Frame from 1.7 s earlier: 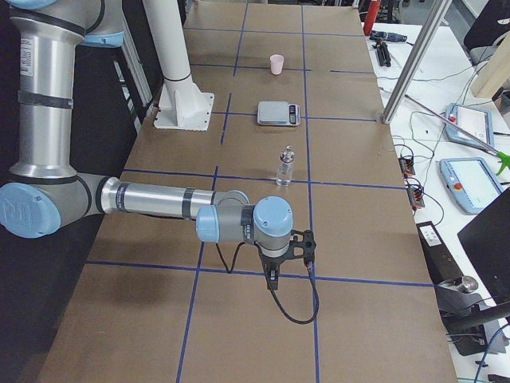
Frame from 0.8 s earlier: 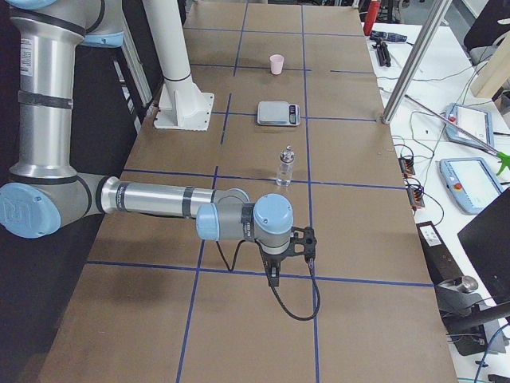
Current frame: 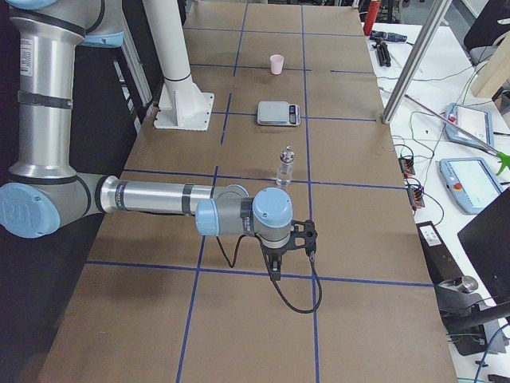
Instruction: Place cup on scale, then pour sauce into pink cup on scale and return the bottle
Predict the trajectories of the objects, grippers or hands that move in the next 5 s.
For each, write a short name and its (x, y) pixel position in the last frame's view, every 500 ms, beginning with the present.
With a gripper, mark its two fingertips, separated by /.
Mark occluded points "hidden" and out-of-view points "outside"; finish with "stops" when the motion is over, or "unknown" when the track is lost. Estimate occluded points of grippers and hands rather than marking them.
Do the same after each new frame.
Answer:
robot's left gripper: outside (296, 8)/(291, 13) (289, 28)/(287, 35) (286, 39)/(286, 47) (281, 45)/(281, 53) (280, 48)/(280, 56) (280, 49)/(280, 58) (279, 51)/(279, 58) (278, 54)/(278, 59) (277, 56)/(277, 56) (276, 50)/(276, 50)

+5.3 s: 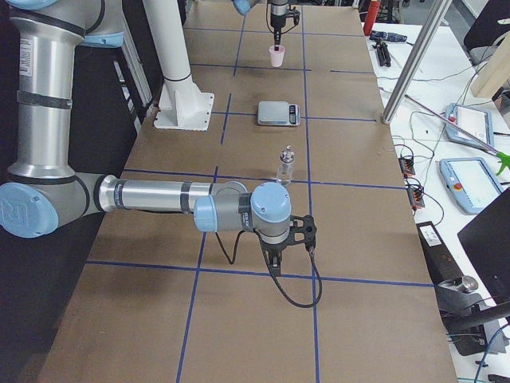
pink cup: (277, 56) (277, 67) (278, 78) (277, 94) (276, 98) (275, 101) stops
robot's left gripper: (278, 48)/(278, 48) (280, 53)/(280, 53) (278, 72)/(278, 72) (276, 88)/(276, 88) (274, 92)/(274, 92) (275, 94)/(275, 95) (275, 94)/(276, 96) (275, 88)/(280, 96) (277, 75)/(283, 83) (281, 53)/(285, 61) (283, 41)/(285, 49)
robot's right gripper: (275, 240)/(276, 269) (276, 229)/(278, 257) (273, 210)/(271, 239) (275, 184)/(271, 212) (274, 169)/(271, 195) (271, 157)/(267, 182) (264, 144)/(259, 169) (258, 136)/(252, 160) (248, 133)/(241, 155) (247, 133)/(241, 152) (257, 129)/(254, 149)

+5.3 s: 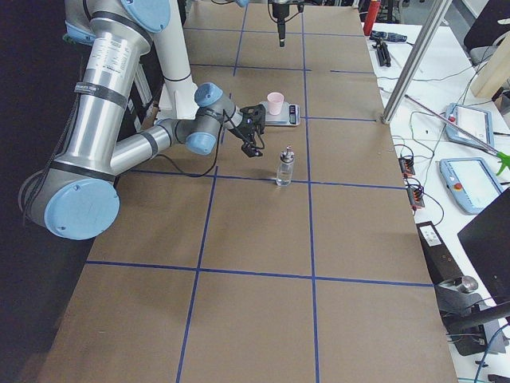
robot's left gripper: (283, 37)/(284, 45) (290, 26)/(288, 35) (298, 14)/(294, 24) (304, 2)/(298, 12) outside/(300, 7) outside/(302, 6) outside/(304, 4) outside/(306, 1) stops
robot's right gripper: (262, 135)/(261, 155) (261, 143)/(261, 161) (262, 151)/(262, 169) (268, 152)/(268, 169) (271, 156)/(271, 172) (277, 159)/(277, 175) (284, 162)/(283, 177) (287, 163)/(286, 178) (289, 164)/(288, 179) (291, 165)/(291, 178) (296, 158)/(296, 170)

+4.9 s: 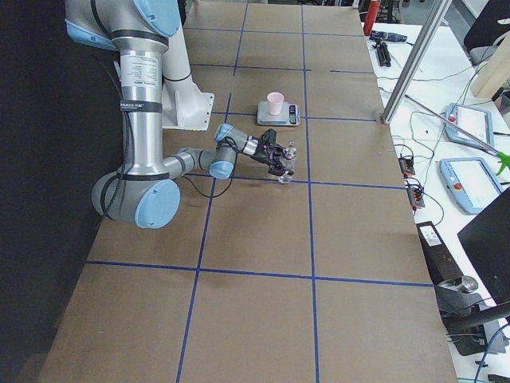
clear glass sauce bottle: (288, 164) (292, 152) (297, 141) (300, 134) (301, 132) (300, 130) (292, 127) (284, 124) (284, 123) stops
robot's left gripper: outside/(306, 0) outside/(305, 0) outside outside stops
robot's right gripper: (294, 162)/(294, 173) (299, 148)/(300, 159) (304, 139)/(307, 148) (306, 134)/(309, 141) (307, 132)/(311, 137) (306, 133)/(310, 136) (296, 127)/(300, 128) (289, 125)/(292, 125) (289, 126)/(292, 123) (291, 124)/(293, 118) (291, 122)/(292, 114)

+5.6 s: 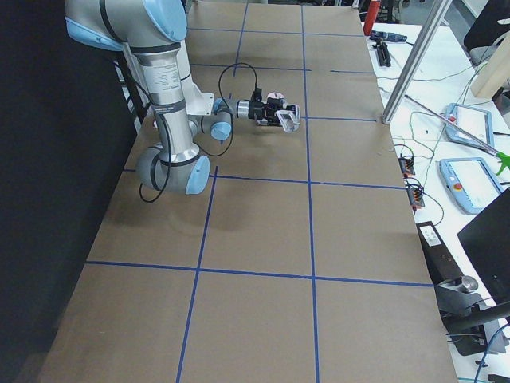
clear glass sauce bottle: (286, 118) (286, 115) (286, 111) (286, 108) (286, 104) (285, 100) (284, 100) (284, 103) (284, 106) stops
robot's right gripper: (291, 120)/(292, 109) (292, 117)/(293, 106) (292, 115)/(293, 103) (293, 113)/(293, 100) (293, 110)/(293, 96) (293, 105)/(292, 90) (292, 104)/(291, 89) (292, 107)/(291, 93) (291, 109)/(292, 96) (291, 111)/(291, 101) (289, 112)/(291, 106)

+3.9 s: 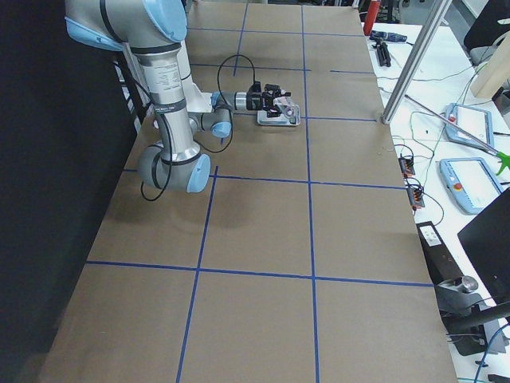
clear glass sauce bottle: (284, 105) (284, 107) (283, 109) (283, 104) (282, 100) (283, 112) (284, 125) (289, 143) (295, 162) (290, 158) (287, 157)
robot's right gripper: (292, 109)/(291, 96) (291, 111)/(292, 101) (289, 112)/(291, 105) (288, 109)/(290, 106) (286, 100)/(289, 101) (286, 105)/(290, 110) (289, 125)/(292, 133) (296, 146)/(295, 159) (302, 162)/(300, 174) (298, 157)/(297, 169) (292, 158)/(291, 169)

